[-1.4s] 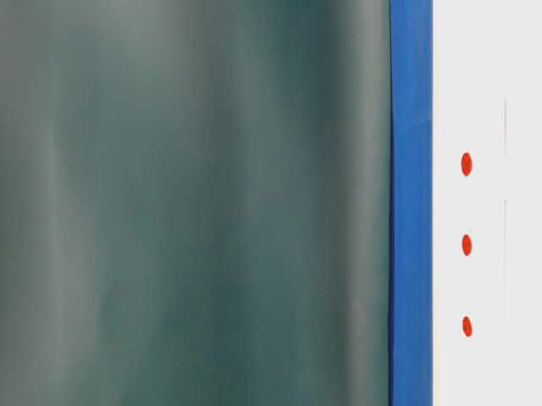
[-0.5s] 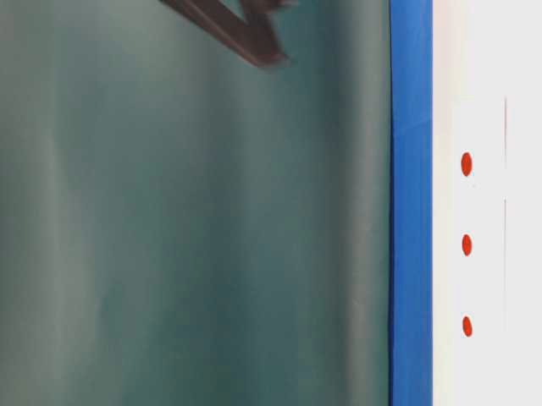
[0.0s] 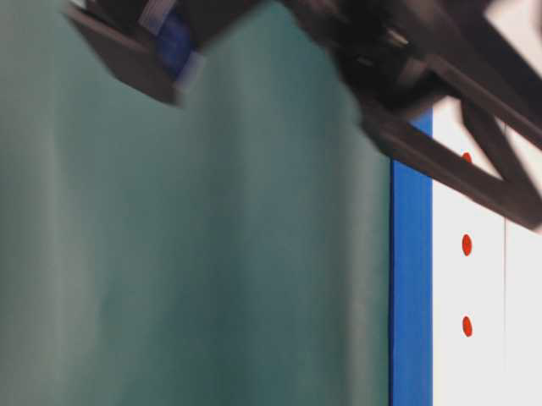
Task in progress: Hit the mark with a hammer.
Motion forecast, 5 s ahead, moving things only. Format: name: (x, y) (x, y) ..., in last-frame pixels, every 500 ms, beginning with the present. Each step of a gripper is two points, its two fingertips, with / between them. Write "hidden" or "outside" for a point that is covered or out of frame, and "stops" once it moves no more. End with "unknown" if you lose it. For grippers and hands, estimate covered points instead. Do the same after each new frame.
wooden mallet: hidden hidden hidden hidden (414, 339) (328, 317) (288, 288) (243, 290) (197, 291) (180, 292) (182, 292)
right gripper: (540, 225)/(527, 211) outside outside outside (447, 257)/(428, 264) (356, 251)/(337, 260) (311, 250)/(295, 255) (266, 259)/(241, 263) (221, 268)/(187, 270) (204, 271)/(166, 273) (207, 271)/(168, 273)

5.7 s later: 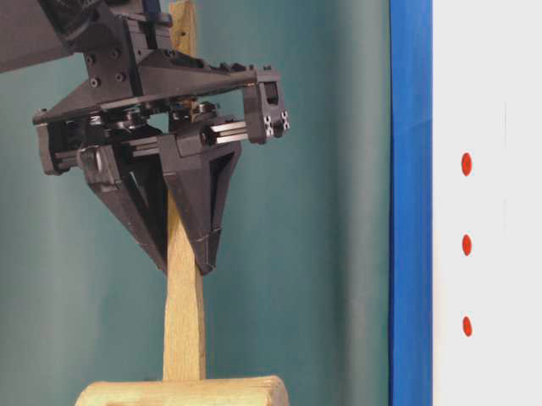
wooden mallet: (184, 292) (188, 293) (193, 295) (199, 298) (206, 303) (214, 308) (215, 309) (215, 309) (225, 306) (233, 290) (239, 261)
right gripper: (208, 271)/(169, 273) (216, 271)/(163, 273) (224, 270)/(156, 273) (233, 262)/(162, 266) (244, 242)/(187, 248) (255, 222)/(211, 230) (260, 226)/(228, 234) (264, 235)/(243, 244) (269, 235)/(250, 244) (275, 215)/(258, 225) (281, 180)/(264, 190)
left gripper: outside outside outside (173, 353)/(180, 345) (185, 368)/(182, 353) (197, 383)/(184, 360) (200, 387)/(184, 362) (199, 387)/(184, 362) (191, 393)/(181, 361) (175, 404)/(171, 368) outside

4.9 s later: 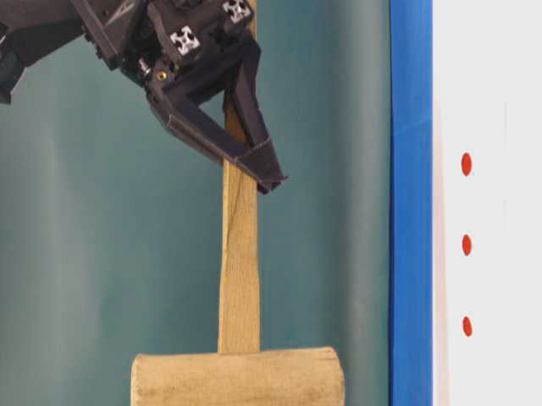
wooden mallet: (240, 262) (237, 256) (217, 250) (387, 250) (325, 250) (255, 186) (387, 170) (331, 163) (245, 94) (341, 98) (367, 101)
right gripper: (281, 181)/(264, 191) (279, 177)/(263, 186) (259, 181)/(245, 187) (429, 156)/(417, 163) (360, 158)/(348, 165) (295, 101)/(281, 108) (429, 71)/(416, 79) (366, 69)/(352, 76) (290, 4)/(275, 13) (364, 0)/(350, 3) (396, 0)/(382, 10)

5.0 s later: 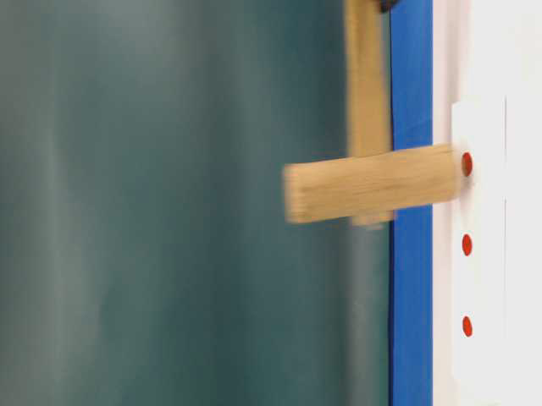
wooden mallet: (368, 101) (261, 128) (257, 237) (258, 262) (260, 271) (260, 275) (262, 276) (267, 277) (286, 281) (265, 281) (249, 282)
right gripper: (398, 0)/(384, 10) (303, 32)/(288, 41) (298, 138)/(283, 148) (300, 178)/(284, 187) (301, 188)/(284, 197) (302, 189)/(285, 198) (305, 188)/(287, 198) (300, 191)/(281, 200) (289, 201)/(260, 204) stops
left gripper: outside outside outside outside outside outside (269, 337)/(249, 331) (270, 336)/(252, 329) (271, 336)/(265, 324) (236, 324)/(267, 328) (211, 317)/(266, 331)

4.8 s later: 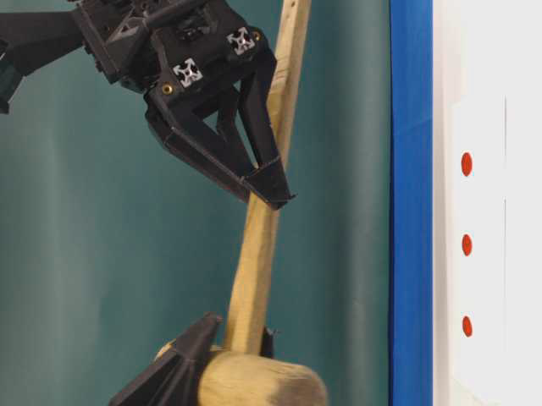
wooden mallet: (252, 282) (243, 283) (241, 285) (248, 286) (273, 275) (289, 267) (294, 269) (295, 272) (347, 300) (458, 346) hidden
right gripper: (288, 201)/(254, 203) (290, 201)/(266, 206) (292, 200)/(271, 211) (292, 200)/(272, 210) (299, 186)/(281, 195) (306, 175)/(289, 184) (311, 171)/(295, 181) (313, 171)/(297, 181) (369, 174)/(348, 185) (482, 191)/(459, 205) outside
left gripper: (215, 316)/(268, 330) (204, 319)/(263, 332) (200, 321)/(260, 333) (189, 318)/(271, 336) (193, 364)/(280, 381) outside outside outside outside outside outside

